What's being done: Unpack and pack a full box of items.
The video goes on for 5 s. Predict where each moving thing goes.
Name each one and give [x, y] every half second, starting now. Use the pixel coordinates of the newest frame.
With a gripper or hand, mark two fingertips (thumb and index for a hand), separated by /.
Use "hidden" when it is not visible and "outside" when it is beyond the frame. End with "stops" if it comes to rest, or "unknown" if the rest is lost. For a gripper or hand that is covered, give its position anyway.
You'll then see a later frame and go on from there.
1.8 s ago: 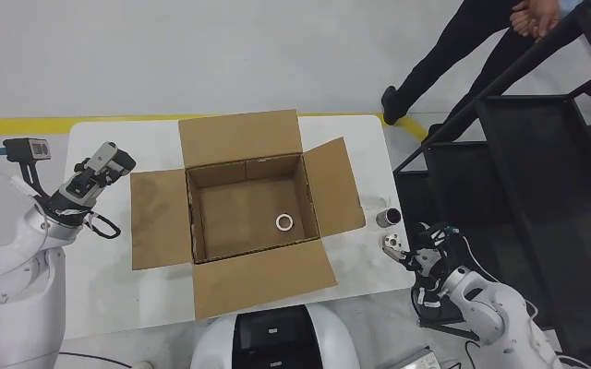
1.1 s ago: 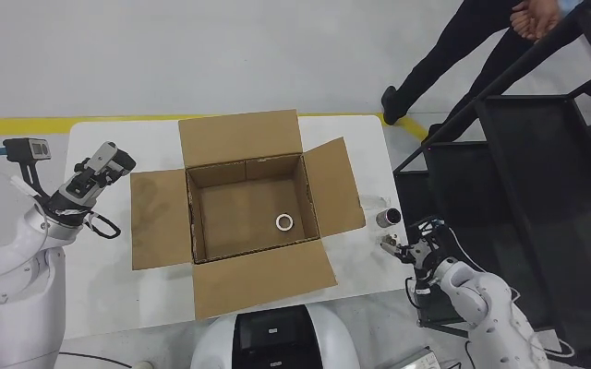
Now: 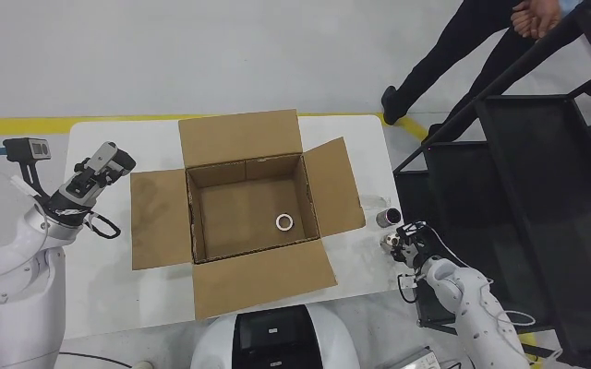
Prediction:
metal flange with holes: [392, 243] [392, 240] [399, 226] [399, 213] [397, 209] [388, 198] [329, 209] [291, 216] [276, 210] [264, 202] [256, 205]
human hand on the right: [551, 30]/[540, 37] [551, 30]/[540, 37] [551, 30]/[540, 37] [552, 31]/[540, 39] [556, 43]/[544, 51] [554, 47]/[541, 55] [543, 30]/[530, 37] [541, 23]/[528, 30] [544, 32]/[532, 39] [548, 45]/[536, 53] [548, 37]/[535, 45]
robot's right gripper: [379, 246]/[406, 233] [383, 242]/[398, 235] [393, 231]/[409, 224] [381, 213]/[398, 203] [383, 213]/[400, 203] [379, 207]/[396, 196] [312, 213]/[325, 194] [279, 231]/[289, 211] [275, 221]/[286, 201] [262, 212]/[272, 191] [234, 221]/[239, 200]

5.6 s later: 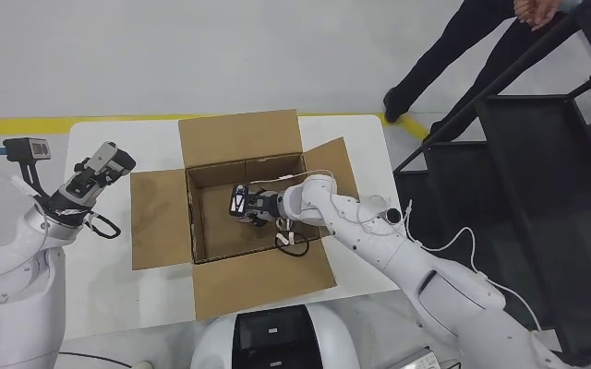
human hand on the left: [515, 1]/[515, 9] [514, 1]/[513, 10] [511, 1]/[509, 11] [508, 7]/[507, 18] [506, 8]/[505, 18] [505, 4]/[503, 14] [503, 1]/[501, 9] [510, 14]/[509, 24] [510, 9]/[509, 19] [510, 1]/[508, 9] [511, 2]/[509, 11]
human hand on the right: [547, 21]/[534, 29] [545, 22]/[532, 29] [544, 25]/[531, 33] [543, 33]/[530, 41] [541, 32]/[529, 40] [538, 25]/[526, 32] [536, 18]/[524, 25] [548, 35]/[535, 42] [546, 30]/[533, 36] [544, 18]/[532, 24] [545, 20]/[533, 27]
robot's right gripper: [240, 220]/[244, 201] [245, 226]/[248, 207] [236, 236]/[243, 189] [241, 230]/[252, 176] [271, 225]/[293, 166] [274, 222]/[296, 164] [370, 177]/[404, 154] [372, 224]/[408, 203] [375, 224]/[415, 209] [369, 222]/[408, 209] [376, 217]/[393, 211]

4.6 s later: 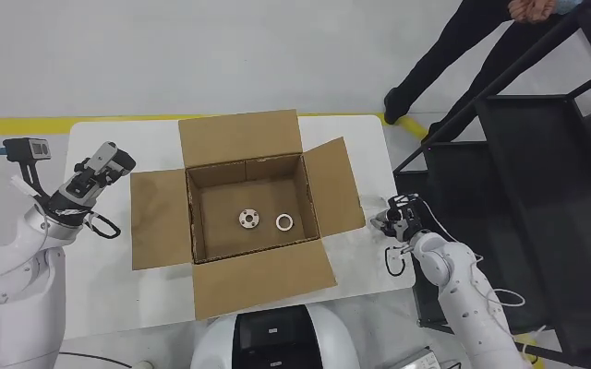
hollow metal cylinder: [389, 218] [388, 217] [402, 176] [362, 166] [326, 163] [295, 168] [278, 181] [267, 194] [267, 197] stops
human hand on the right: [545, 17]/[533, 22] [545, 21]/[533, 28] [537, 28]/[525, 34] [536, 28]/[522, 35] [535, 29]/[521, 36] outside outside outside outside outside outside
robot's right gripper: [369, 222]/[407, 210] [376, 215]/[393, 209] [389, 176]/[410, 168] [341, 164]/[360, 149] [325, 166]/[343, 148] [294, 174]/[309, 153] [257, 196]/[268, 176] [255, 206]/[264, 186] [259, 204]/[267, 185] [252, 212]/[266, 176] [242, 214]/[260, 159]

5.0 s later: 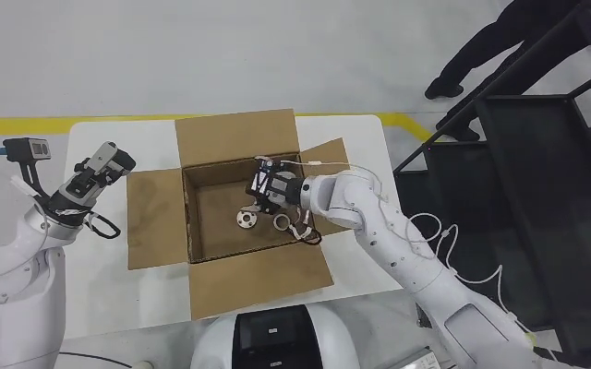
robot's left gripper: [129, 149]/[111, 147] [130, 151]/[114, 148] [121, 205]/[110, 203] [117, 203]/[103, 203] [103, 193]/[103, 195] [128, 198]/[134, 195] [137, 189]/[128, 182] [170, 203]/[139, 206] [195, 212]/[177, 219] [198, 212]/[183, 215] [216, 201]/[217, 202]
robot's right gripper: [242, 214]/[260, 159] [261, 207]/[286, 158] [276, 204]/[301, 157] [276, 204]/[301, 157] [304, 179]/[322, 155] [354, 162]/[370, 171] [332, 171]/[341, 182] [287, 177]/[301, 187] [275, 189]/[297, 192] [273, 191]/[294, 193] [263, 196]/[285, 197]

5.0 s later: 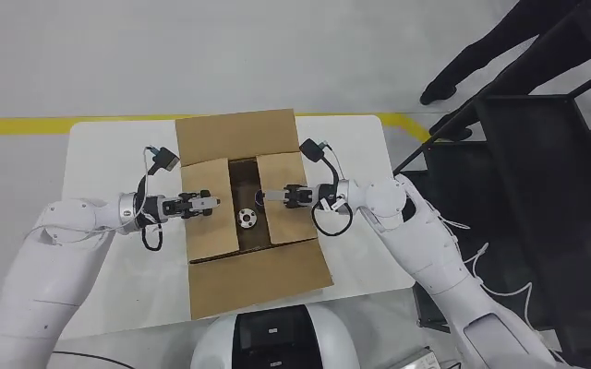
cardboard box: [248, 208] [248, 208] [248, 208] [248, 208] [248, 208] [248, 208] [246, 201] [246, 196] stops
human hand on the left: outside outside outside outside outside [491, 13]/[484, 12] [473, 13]/[460, 17] [433, 6]/[422, 12] [394, 17]/[388, 30] [405, 14]/[396, 16] outside
robot's left gripper: [216, 201]/[217, 202] [211, 203]/[222, 202] [205, 183]/[198, 184] [179, 172]/[166, 179] [179, 172]/[166, 179] [179, 172]/[166, 179] [179, 172]/[166, 179] [175, 163]/[167, 166] [170, 140]/[173, 146] [168, 139]/[173, 143] [173, 133]/[184, 133]
robot's right gripper: [263, 196]/[285, 197] [257, 199]/[282, 199] [268, 196]/[285, 200] [301, 239]/[311, 242] [301, 238]/[311, 241] [320, 258]/[333, 271] [316, 238]/[305, 258] [295, 206]/[293, 226] [282, 216]/[288, 226] [273, 225]/[283, 228] [275, 218]/[284, 222]

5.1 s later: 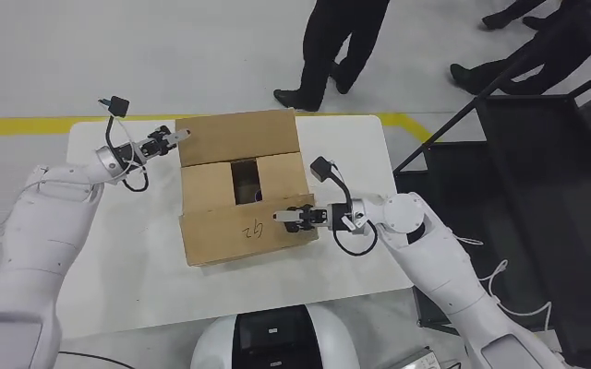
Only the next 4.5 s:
cardboard box: [246, 196] [248, 194] [254, 197] [257, 199] stops
human hand on the left: outside outside outside outside [338, 4]/[349, 13] [298, 3]/[306, 12] outside outside outside outside
human hand on the right: outside outside outside outside [378, 16]/[367, 22] [341, 18]/[330, 24] outside outside outside outside
robot's left gripper: [176, 134]/[188, 134] [187, 126]/[192, 127] [196, 135]/[199, 148] [189, 136]/[182, 148] [180, 134]/[177, 133] [194, 131]/[195, 128] [202, 121]/[195, 122] [202, 121]/[195, 122] [202, 121]/[195, 122] [183, 110]/[179, 104]

